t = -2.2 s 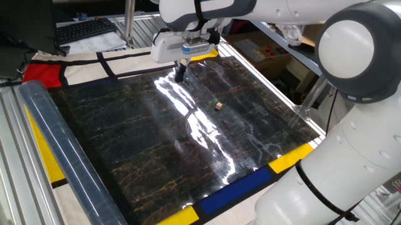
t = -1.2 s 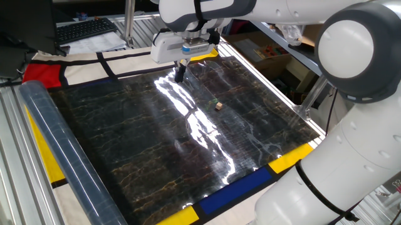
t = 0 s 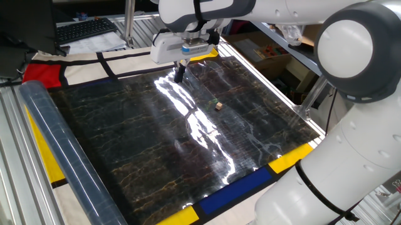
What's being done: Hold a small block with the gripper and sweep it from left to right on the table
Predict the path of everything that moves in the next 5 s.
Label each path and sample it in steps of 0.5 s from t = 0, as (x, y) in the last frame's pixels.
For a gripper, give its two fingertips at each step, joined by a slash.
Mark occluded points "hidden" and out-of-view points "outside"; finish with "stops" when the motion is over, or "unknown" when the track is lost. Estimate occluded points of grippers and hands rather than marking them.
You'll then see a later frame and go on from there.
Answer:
robot gripper: (176, 83)/(180, 82) (176, 83)/(180, 82) (176, 83)/(180, 82) (176, 83)/(179, 82) (175, 83)/(179, 82) (175, 83)/(179, 83) (175, 83)/(179, 83) (174, 84)/(178, 83) (176, 85)/(179, 85) (180, 88)/(184, 88) (187, 96)/(190, 95)

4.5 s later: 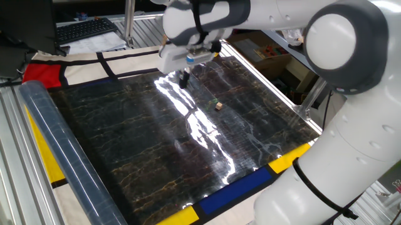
robot gripper: (180, 88)/(184, 88) (187, 96)/(190, 95) (194, 103)/(197, 103) (195, 102)/(198, 101) (187, 100)/(190, 99) (187, 101)/(190, 100) (188, 101)/(192, 101) (197, 99)/(200, 98) (208, 98)/(211, 97) (218, 97)/(221, 96) (221, 97)/(224, 96)

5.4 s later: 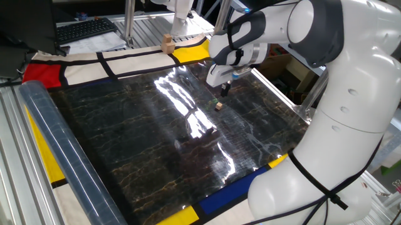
robot gripper: (222, 96)/(225, 96) (232, 99)/(236, 97) (228, 99)/(231, 99) (222, 99)/(226, 98) stops

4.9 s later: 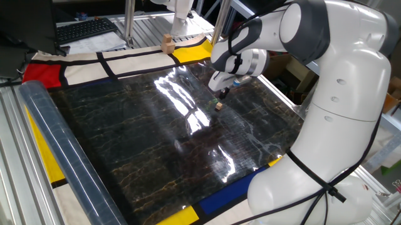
robot gripper: (220, 99)/(223, 98) (219, 99)/(222, 98) (220, 100)/(223, 99) (217, 101)/(220, 101) (214, 103)/(217, 103) (212, 105)/(216, 104) stops

